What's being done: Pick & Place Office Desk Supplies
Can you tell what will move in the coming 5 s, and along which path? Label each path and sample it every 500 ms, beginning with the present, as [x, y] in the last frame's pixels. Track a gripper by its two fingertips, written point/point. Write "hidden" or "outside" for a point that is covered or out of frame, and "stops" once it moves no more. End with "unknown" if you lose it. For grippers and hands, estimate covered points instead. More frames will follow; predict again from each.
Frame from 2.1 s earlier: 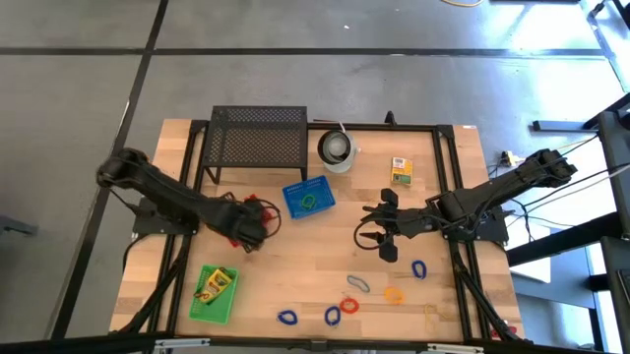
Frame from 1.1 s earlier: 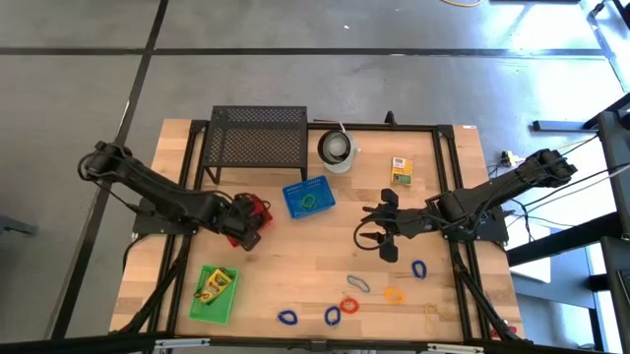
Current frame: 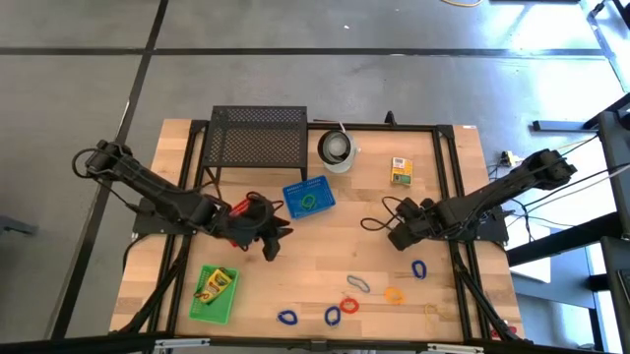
light blue rubber band: hidden hidden hidden hidden [353, 236] [353, 246] [351, 263] [345, 272] [344, 269] [340, 259] [336, 250]
robot's left gripper: [290, 224]/[293, 230] [291, 227]/[293, 233] [289, 221]/[292, 228] [288, 212]/[292, 218] [299, 218]/[302, 224] [321, 242]/[323, 256] [338, 257]/[335, 276] [350, 267]/[346, 285] [348, 272]/[346, 278] [348, 265]/[348, 265] [337, 241]/[337, 241]
robot's right gripper: [396, 228]/[404, 221] [404, 229]/[412, 223] [408, 225]/[408, 225] [391, 224]/[391, 223] [356, 240]/[356, 240] [356, 254]/[355, 253] [356, 273]/[355, 273] [351, 279]/[351, 278] [351, 279]/[351, 278] [345, 270]/[344, 268] [345, 267]/[340, 254]

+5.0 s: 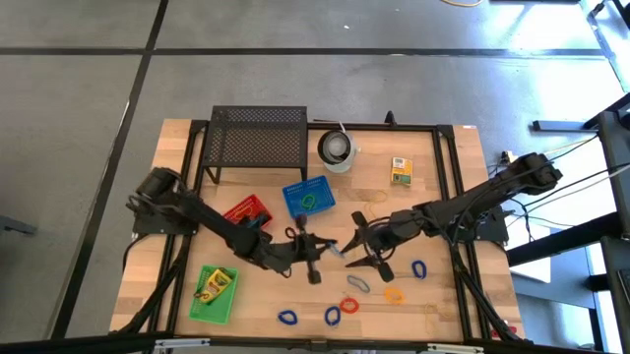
light blue rubber band: [336, 250] [299, 223] hidden hidden hidden hidden hidden hidden hidden hidden [247, 232]
dark blue hair tie: [418, 269] [418, 269] [418, 269] [418, 269] [418, 269] [418, 269] hidden hidden hidden hidden [337, 241]
robot's left gripper: [337, 241]/[337, 241] [279, 211]/[280, 211] [245, 218]/[246, 218] [241, 224]/[241, 224] [238, 218]/[245, 223] [249, 212]/[255, 217] [270, 225]/[275, 232] [276, 225]/[281, 233] [282, 225]/[287, 233] [287, 228]/[292, 236] [301, 235]/[304, 245]
robot's right gripper: [345, 267]/[340, 254] [345, 246]/[344, 232] [346, 241]/[346, 227] [353, 226]/[357, 214] [361, 228]/[365, 217] [404, 248]/[411, 239] [422, 267]/[430, 258] [421, 266]/[427, 257] [419, 262]/[420, 262] [396, 255]/[396, 255] [347, 244]/[347, 243]

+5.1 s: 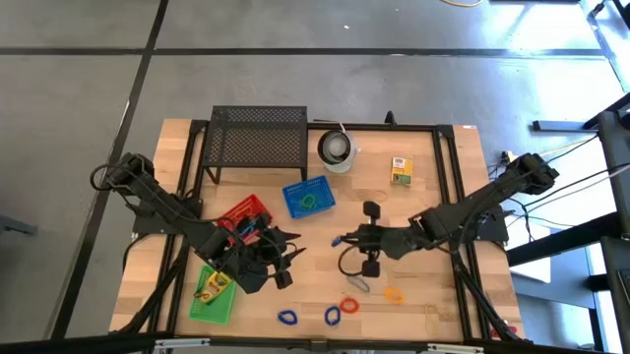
dark blue hair tie: [337, 241] [334, 237] [332, 234] [333, 232] [324, 210] hidden hidden hidden hidden hidden [309, 206]
orange hair tie: [394, 295] [394, 295] [394, 295] [394, 295] [394, 295] [394, 295] [394, 295] [394, 295] [394, 295] [394, 295] [384, 283]
robot's left gripper: [301, 236]/[305, 248] [321, 231]/[326, 248] [331, 225]/[336, 239] [334, 234]/[335, 236] [323, 212]/[324, 213] [308, 192]/[309, 193] [307, 196]/[310, 200] [317, 196]/[322, 204] [323, 213]/[327, 222] stops
robot's right gripper: [342, 241]/[343, 240] [335, 232]/[335, 231] [335, 231]/[335, 230] [335, 231]/[336, 229] [350, 232]/[351, 218] [379, 228]/[383, 215] [393, 262]/[397, 250] [392, 290]/[390, 277] [388, 291]/[384, 280] [387, 281]/[385, 277] [385, 278]/[385, 277]

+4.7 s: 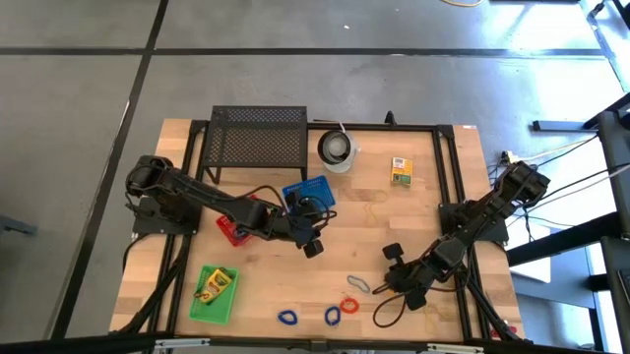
orange hair tie: [394, 294] [377, 275] [349, 248] [346, 243] [343, 239] [343, 239] [345, 237] hidden hidden hidden hidden
robot's left gripper: [323, 215]/[327, 224] [325, 219]/[329, 229] [329, 233]/[332, 244] [332, 227]/[338, 243] [340, 228]/[345, 244] [343, 229]/[346, 236] [344, 232]/[345, 234] [330, 217]/[330, 219] [304, 194]/[305, 195] [299, 198]/[301, 200] [299, 197]/[302, 201]
robot's right gripper: [387, 280]/[386, 279] [373, 270]/[373, 270] [350, 243]/[350, 243] [344, 236]/[344, 236] [343, 236]/[344, 235] [343, 236]/[343, 235] [342, 239]/[343, 231] [362, 260]/[360, 241] [367, 258]/[365, 241] [367, 248]/[367, 232] [376, 251]/[378, 237]

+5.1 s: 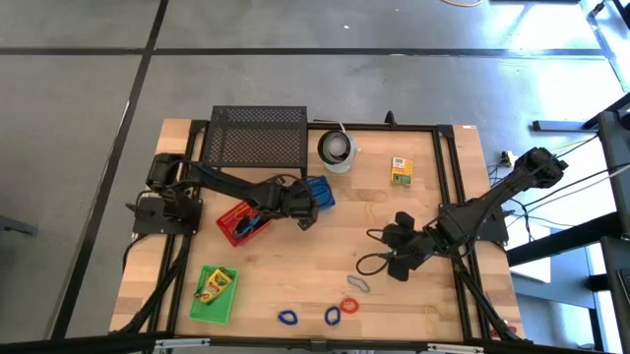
thin yellow rubber band: [431, 317] [431, 317] [431, 317] [431, 317] [431, 317] [431, 317] [430, 315] [413, 302] [383, 274] [365, 245] [346, 252]
robot's left gripper: [299, 197]/[303, 201] [309, 192]/[313, 199] [301, 199]/[305, 207] [301, 202]/[304, 210] [302, 201]/[305, 209] [302, 205]/[305, 213] [302, 212]/[304, 219] [301, 218]/[304, 224] [306, 218]/[308, 223] [318, 233]/[320, 240] [327, 247]/[329, 262]
robot's right gripper: [379, 256]/[381, 242] [419, 295]/[422, 283] [421, 308]/[421, 295] [421, 318]/[419, 307] [426, 310]/[424, 300] [431, 309]/[428, 299] [425, 300]/[425, 297] [414, 303]/[414, 303] [382, 266]/[382, 266] [368, 239]/[368, 238] [349, 246]/[349, 245]

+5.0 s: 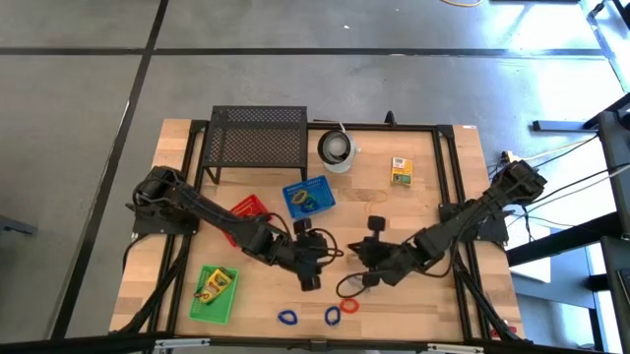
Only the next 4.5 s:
thin yellow rubber band: [346, 252] [336, 256] [336, 255] [336, 255] [327, 255] hidden hidden hidden hidden hidden
robot's left gripper: [327, 247]/[329, 262] [332, 248]/[335, 263] [333, 247]/[336, 255] [334, 252]/[334, 252] [331, 251]/[331, 251] [291, 216]/[291, 216] [256, 203]/[256, 203] [253, 213]/[253, 213] [255, 211]/[255, 211] [255, 205]/[255, 206]
robot's right gripper: [349, 246]/[349, 245] [335, 251]/[335, 250] [333, 249]/[333, 249] [332, 247]/[332, 245] [343, 253]/[342, 238] [359, 253]/[359, 237] [361, 250]/[362, 236] stops

